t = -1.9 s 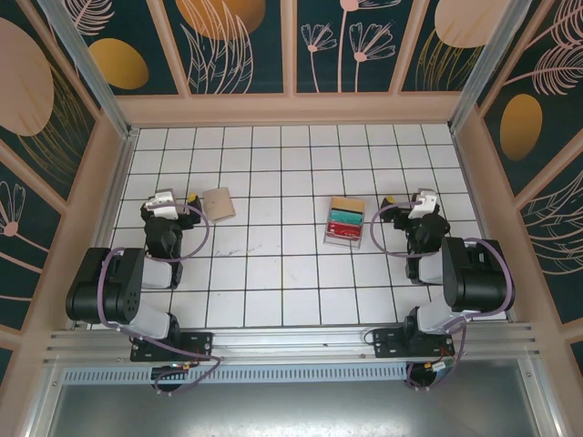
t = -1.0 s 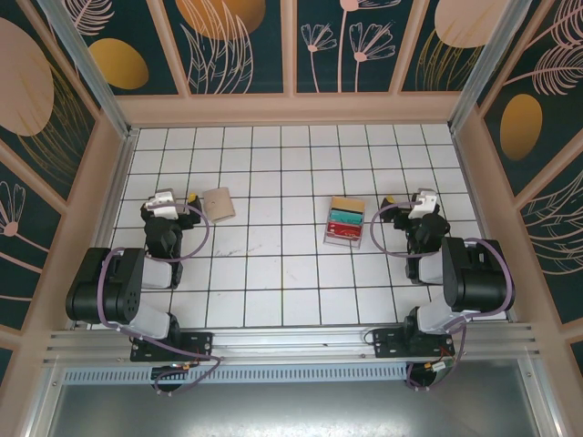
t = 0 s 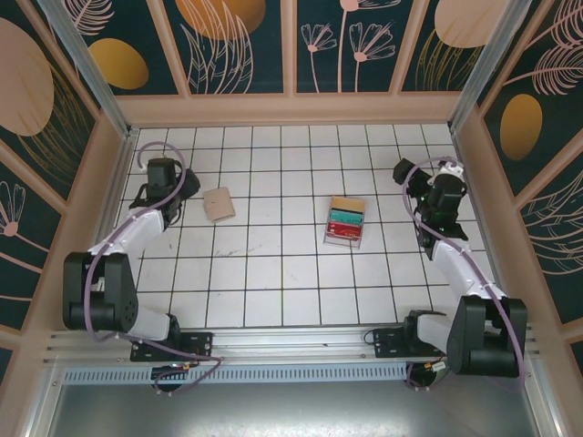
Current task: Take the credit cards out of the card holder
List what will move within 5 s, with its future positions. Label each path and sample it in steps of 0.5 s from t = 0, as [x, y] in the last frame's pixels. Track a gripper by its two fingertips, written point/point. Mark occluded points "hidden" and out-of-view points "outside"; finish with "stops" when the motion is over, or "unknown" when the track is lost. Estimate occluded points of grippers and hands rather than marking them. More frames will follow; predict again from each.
beige card holder: [218, 204] [218, 204] [218, 203] [220, 206] [240, 222] [268, 243] [281, 253] [287, 255] [282, 255] [273, 256] [273, 257]
robot's left gripper: [170, 189]/[189, 178] [202, 196]/[216, 192] [205, 202]/[219, 199] [210, 198]/[210, 198] [226, 211]/[226, 211] [266, 247]/[267, 247] [278, 252]/[278, 252] [281, 250]/[281, 250] [264, 254]/[264, 254] [266, 240]/[266, 240] [264, 241]/[265, 241]
robot's right gripper: [405, 162]/[430, 177] [364, 165]/[392, 174] [363, 168]/[390, 177] [357, 170]/[385, 178] [337, 178]/[366, 182] [318, 191]/[336, 192] [294, 233]/[306, 236] [288, 246]/[295, 249] [287, 246]/[292, 248] [278, 246]/[290, 249] [275, 246]/[289, 249]

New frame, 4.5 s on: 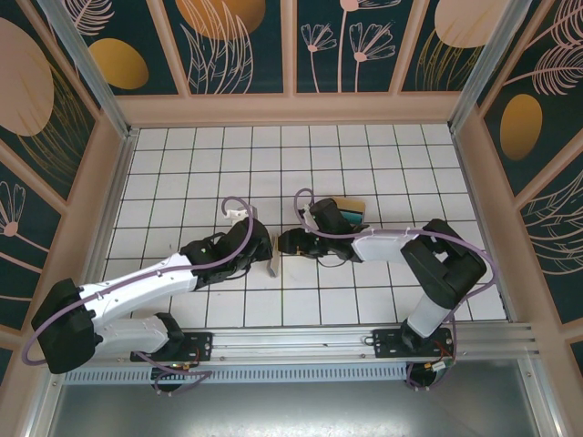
robot's left gripper: [266, 240]/[266, 239] [264, 241]/[264, 241] [251, 245]/[252, 245] [250, 250]/[265, 245] [250, 265]/[263, 260] [252, 264]/[264, 260] [251, 265]/[264, 260] [260, 266]/[274, 261] [270, 262]/[281, 258] [268, 258]/[279, 255] [251, 258]/[263, 254]
robot's right gripper: [278, 246]/[290, 249] [274, 246]/[289, 249] [289, 250]/[289, 250] [290, 250]/[291, 250] [289, 249]/[290, 249] [289, 248]/[289, 248] [288, 247]/[289, 247] [288, 248]/[288, 248] [288, 248]/[288, 248] [292, 251]/[296, 252] [297, 254]/[297, 254]

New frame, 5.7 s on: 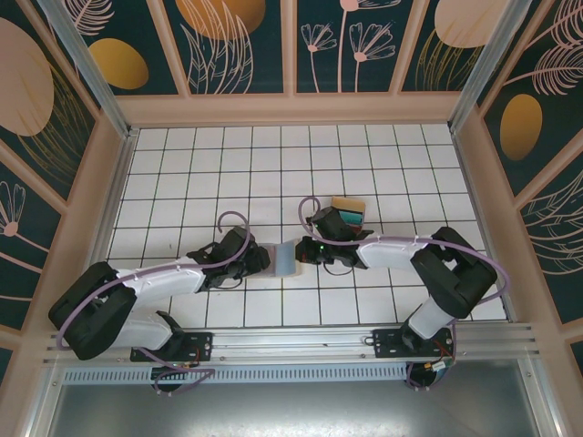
robot's left gripper: [254, 262]/[266, 258] [265, 263]/[278, 259] [283, 253]/[292, 251] [256, 246]/[264, 243] [245, 253]/[251, 251] [253, 257]/[256, 255] [254, 259]/[257, 258] stops
robot's right gripper: [297, 254]/[297, 254] [296, 255]/[296, 255] [297, 253]/[298, 253] [298, 250]/[306, 251] [293, 234]/[300, 235] [281, 249]/[283, 249] [274, 256]/[277, 256] [271, 256]/[274, 257] [273, 255]/[277, 256] [274, 258]/[277, 259] [276, 259]/[276, 259]

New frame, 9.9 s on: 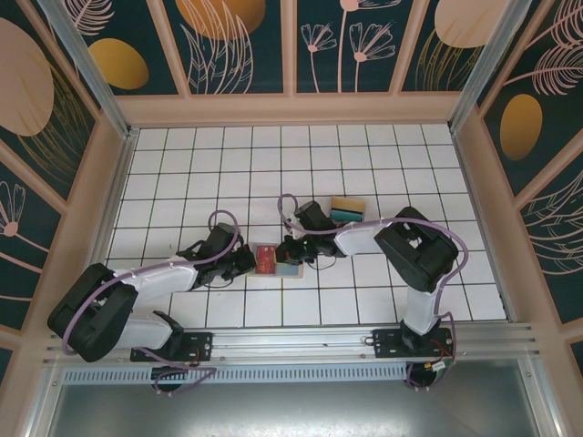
red credit card: [266, 259] [271, 258] [269, 259] [268, 259] [269, 259] [270, 259] [271, 259] [276, 258] [293, 254] [307, 235] [331, 212]
robot's left gripper: [253, 262]/[253, 262] [253, 262]/[254, 261] [254, 260]/[255, 260] [256, 254]/[257, 253] [256, 258]/[257, 258] [257, 257]/[257, 257] [257, 257]/[257, 257] [257, 257]/[257, 257] [256, 257]/[257, 257] [250, 244]/[264, 239] [246, 219]/[274, 212]
robot's right gripper: [276, 260]/[276, 260] [280, 258]/[280, 258] [278, 260]/[278, 260] [278, 260]/[278, 260] [278, 260]/[278, 260] [282, 259]/[282, 259] [279, 257]/[282, 258] [283, 258]/[283, 258] [300, 257]/[300, 257] [311, 232]/[311, 232] [334, 213]/[334, 213]

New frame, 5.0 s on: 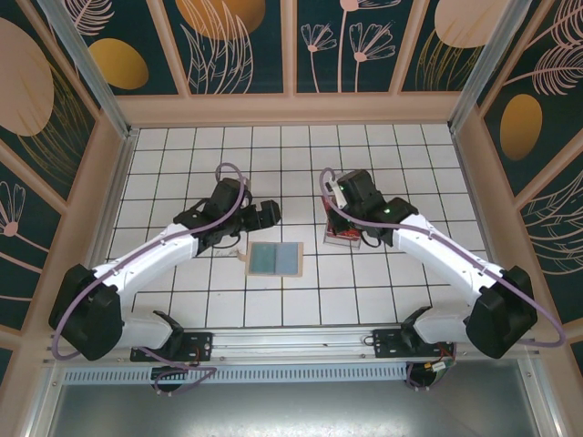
red credit card: [331, 212] hidden hidden hidden hidden [343, 232] stops
robot's left gripper: [246, 218]/[274, 212] [238, 209]/[268, 203] [228, 213]/[257, 205] [226, 214]/[255, 205] [224, 216]/[253, 207] [222, 218]/[252, 210] [231, 228]/[257, 221] [244, 246]/[260, 243] [248, 251]/[264, 248] [251, 257]/[266, 254] [254, 258]/[268, 254]
robot's right gripper: [334, 213]/[334, 213] [347, 215]/[347, 215] [348, 233]/[349, 233] [346, 231]/[346, 231] [344, 232]/[344, 231] [346, 221]/[350, 214] [313, 217]/[322, 213] [302, 251]/[309, 252] [298, 258]/[306, 259] stops

